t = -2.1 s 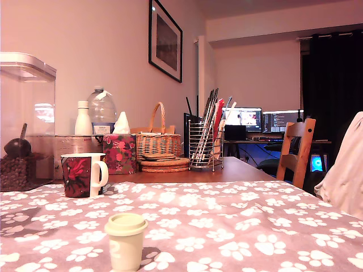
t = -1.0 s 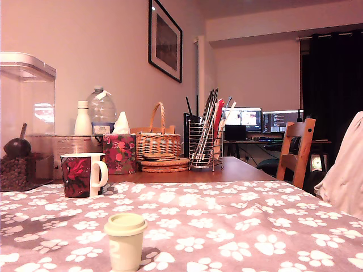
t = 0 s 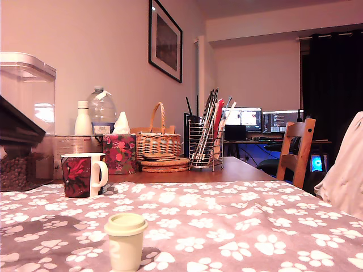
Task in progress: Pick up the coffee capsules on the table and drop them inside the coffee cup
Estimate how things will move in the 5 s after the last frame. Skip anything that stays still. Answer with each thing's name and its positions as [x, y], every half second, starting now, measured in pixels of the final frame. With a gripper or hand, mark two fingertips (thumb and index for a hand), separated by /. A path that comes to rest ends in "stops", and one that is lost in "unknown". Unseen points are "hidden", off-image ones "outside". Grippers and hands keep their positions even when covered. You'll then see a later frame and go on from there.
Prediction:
gripper: [37, 139]/[40, 136] [34, 155]/[50, 138] [38, 160]/[52, 151] [47, 165]/[56, 158] [62, 178]/[70, 175] [76, 209]/[87, 212] [76, 218]/[87, 224] [94, 238]/[107, 248] [92, 243]/[104, 256] [101, 237]/[113, 252] [109, 240]/[119, 257]

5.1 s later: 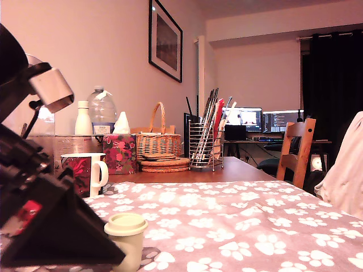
pale green coffee capsule: [126, 243] [126, 243] [126, 240] [142, 210] [127, 177] [106, 145] [84, 112] [53, 106] [41, 99] [51, 97] [66, 98]
gripper: [111, 237]/[122, 254] [125, 236]/[137, 253] [128, 239]/[134, 248] [137, 224]/[144, 231] [126, 180]/[135, 179] [93, 128]/[102, 124] [80, 110]/[90, 107] [51, 112]/[62, 110] [33, 105]/[45, 104] [39, 89]/[51, 88] [61, 101]/[72, 99]

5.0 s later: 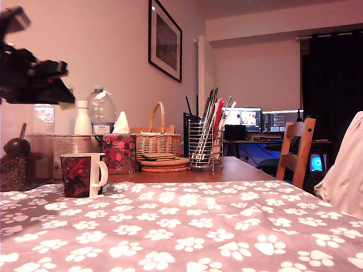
pale green coffee capsule: [66, 98] [76, 114] [80, 129] [80, 144] hidden hidden hidden hidden hidden hidden hidden
blue coffee capsule: hidden hidden hidden [214, 155] [125, 176] [114, 183] [127, 185] [133, 185] stops
human hand: outside outside outside [197, 186]/[176, 139] [113, 199]/[100, 162] outside outside outside outside outside outside
gripper: [61, 101]/[72, 99] [75, 117]/[85, 115] [80, 139]/[89, 136] [77, 150]/[87, 148] [75, 153]/[86, 150] [71, 153]/[91, 149] [72, 153]/[90, 149] [86, 124]/[86, 124] [108, 120]/[108, 120] [115, 120]/[115, 120] [121, 120]/[121, 120]

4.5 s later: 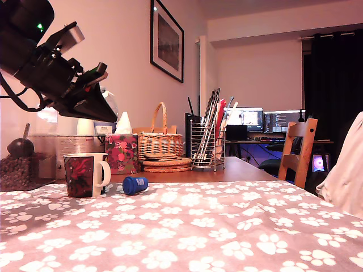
blue coffee capsule: [133, 185] [133, 185] [133, 185] [133, 185] [133, 185] [133, 185] [133, 185] [134, 186] [136, 186] [140, 187] [148, 187]
gripper: [115, 120]/[115, 120] [121, 120]/[121, 120] [121, 124]/[121, 124] [123, 114]/[123, 114] [131, 124]/[131, 124] [134, 145]/[134, 145] [134, 162]/[134, 162] [132, 176]/[132, 176] [136, 180]/[136, 180] [140, 180]/[140, 180] [147, 187]/[147, 187]

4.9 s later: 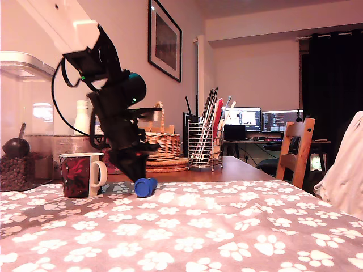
blue coffee capsule: [145, 187] [157, 189] [169, 190] [174, 192] stops
gripper: [144, 188]/[144, 188] [154, 190]/[154, 190] [168, 195]/[168, 195] [169, 196]/[169, 196] [168, 184]/[168, 184] [175, 138]/[175, 138] [164, 101]/[165, 101] [148, 99]/[148, 99] [138, 131]/[138, 131] [136, 131]/[143, 129] [132, 129]/[159, 120]

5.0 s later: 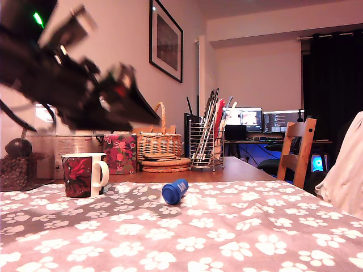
blue coffee capsule: [175, 192] [175, 192] [175, 192] [175, 192] [175, 192] [174, 192] [171, 191] [162, 164] [153, 137] [133, 120] [102, 118]
gripper: [132, 129]/[159, 120] [142, 139]/[171, 134] [153, 146]/[182, 142] [168, 167]/[197, 162] [165, 187]/[196, 181] [165, 195]/[196, 189] [171, 198]/[185, 196] [177, 188]/[191, 185] [167, 150]/[180, 147] [134, 126]/[146, 122] [93, 126]/[106, 123]

